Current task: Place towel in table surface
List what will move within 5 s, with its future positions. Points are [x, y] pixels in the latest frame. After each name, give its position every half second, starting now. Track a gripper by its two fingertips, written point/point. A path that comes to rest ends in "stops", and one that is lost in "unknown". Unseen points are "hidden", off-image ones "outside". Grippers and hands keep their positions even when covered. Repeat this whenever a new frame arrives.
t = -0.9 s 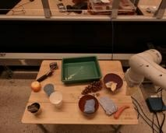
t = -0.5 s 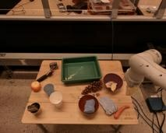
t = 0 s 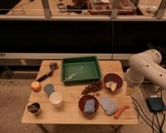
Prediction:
robot's right gripper: [127, 95]/[124, 80] [127, 95]/[124, 80] [127, 95]/[124, 80] [127, 95]/[123, 80] [123, 100]/[118, 85] [117, 104]/[112, 90] [112, 105]/[107, 91] [111, 106]/[107, 93] [112, 108]/[108, 95] [112, 109]/[109, 98] [111, 104]/[110, 102]

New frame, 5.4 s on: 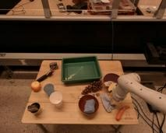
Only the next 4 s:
light grey towel: [108, 103] [107, 95] [107, 84] [106, 84] [105, 86] [108, 94] [110, 99] [109, 103] [109, 106]
robot's right gripper: [110, 103]/[110, 102] [111, 94]/[110, 93] [112, 83]/[111, 82] [110, 80]/[110, 79] [109, 85]/[109, 84] [111, 92]/[111, 91] [113, 98]/[112, 96] [114, 106]/[109, 96] [115, 110]/[107, 94]

